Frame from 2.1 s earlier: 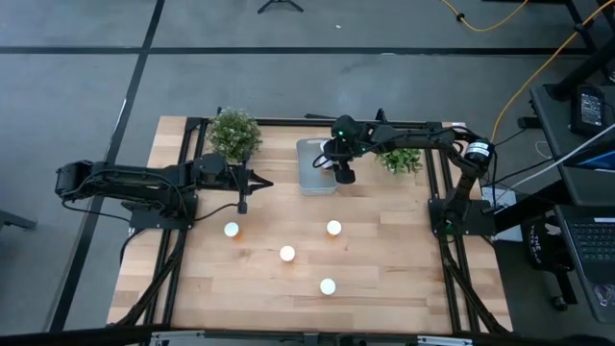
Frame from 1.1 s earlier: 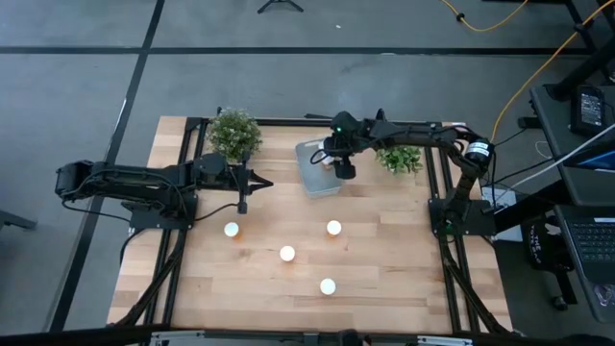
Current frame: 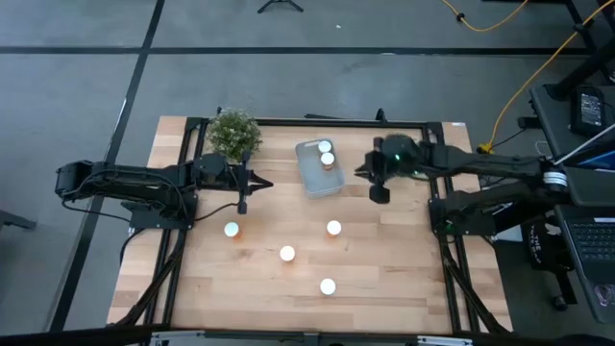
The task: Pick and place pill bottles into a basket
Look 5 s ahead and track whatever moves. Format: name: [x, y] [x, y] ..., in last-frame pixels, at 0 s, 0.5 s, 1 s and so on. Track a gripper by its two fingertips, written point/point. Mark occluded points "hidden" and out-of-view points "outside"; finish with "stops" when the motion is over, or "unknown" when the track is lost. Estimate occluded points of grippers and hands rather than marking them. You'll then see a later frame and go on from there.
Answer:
robot's right gripper: [356, 176]/[356, 173] [359, 210]/[359, 210] [361, 233]/[361, 233] [357, 234]/[357, 230] [352, 240]/[354, 227] [350, 239]/[353, 219] [345, 243]/[349, 224] [336, 239]/[341, 220] [332, 237]/[336, 219] stops

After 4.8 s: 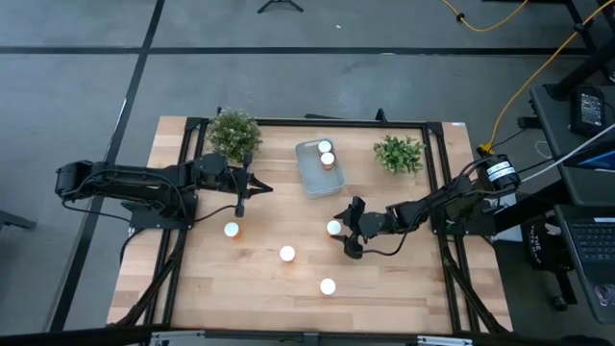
orange pill bottle with white cap: [333, 230] [333, 230] [334, 228] [332, 227] [332, 220] [334, 202] [336, 183] [337, 164] [336, 165] [330, 172] [331, 175]
robot's right gripper: [331, 237]/[334, 219] [331, 236]/[334, 219] [331, 234]/[333, 221] [330, 234]/[331, 221] [331, 226]/[332, 212] [335, 205]/[337, 192] [333, 190]/[333, 175] [336, 171]/[337, 157] [335, 173]/[334, 160] [328, 178]/[328, 166] [330, 182]/[329, 169]

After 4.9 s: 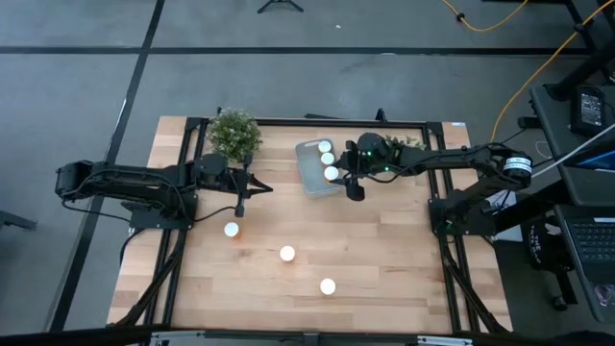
robot's left gripper: [273, 190]/[273, 190] [272, 183]/[272, 184] [272, 183]/[272, 184] [272, 183]/[272, 184] [272, 183]/[272, 184] [272, 183]/[272, 184] [272, 183]/[272, 184] [270, 182]/[270, 182] [269, 191]/[269, 192] [267, 202]/[267, 202] [267, 201]/[266, 204]
robot's right gripper: [330, 182]/[330, 169] [328, 183]/[327, 171] [330, 181]/[330, 169] [330, 184]/[330, 172] [330, 184]/[329, 172] [331, 184]/[332, 168] [328, 179]/[328, 163] [332, 168]/[333, 161] [341, 179]/[341, 178] [352, 200]/[352, 199] [352, 202]/[352, 201]

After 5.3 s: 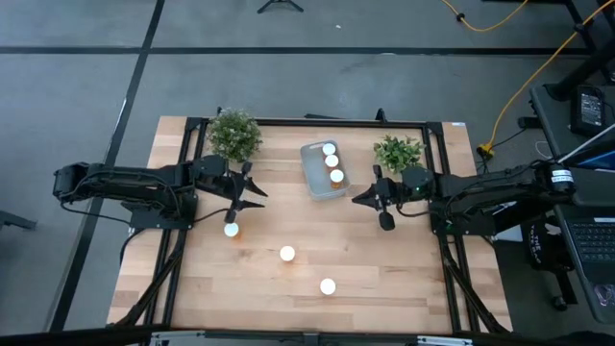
robot's left gripper: [268, 197]/[265, 206] [270, 191]/[266, 207] [269, 193]/[265, 209] [246, 210]/[244, 224] [224, 224]/[225, 238] [220, 228]/[223, 241] [222, 228]/[226, 241] [228, 228]/[232, 241] [233, 226]/[237, 239] stops

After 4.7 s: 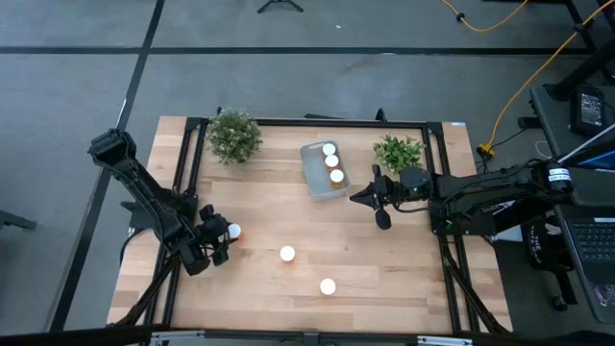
orange pill bottle with white cap: [235, 233] [244, 230] [253, 227] [272, 209] [287, 185] [300, 163] [315, 154] stops
robot's left gripper: [234, 225]/[238, 238] [235, 228]/[239, 238] [251, 224]/[254, 235] [274, 200]/[276, 213] [286, 177]/[288, 190] [304, 155]/[306, 167] [315, 148]/[316, 159] [315, 154]/[316, 164] [315, 153]/[316, 163] [314, 149]/[316, 159] [313, 148]/[315, 158]

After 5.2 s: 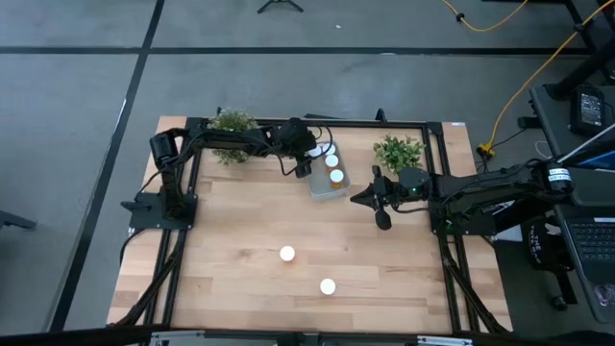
robot's left gripper: [313, 148]/[315, 158] [313, 149]/[315, 159] [312, 146]/[315, 157] [313, 148]/[316, 160] [311, 148]/[314, 160] [312, 150]/[315, 162] [312, 150]/[315, 162] [312, 150]/[315, 162] [310, 142]/[314, 156] [310, 141]/[313, 155] [286, 163]/[287, 179]

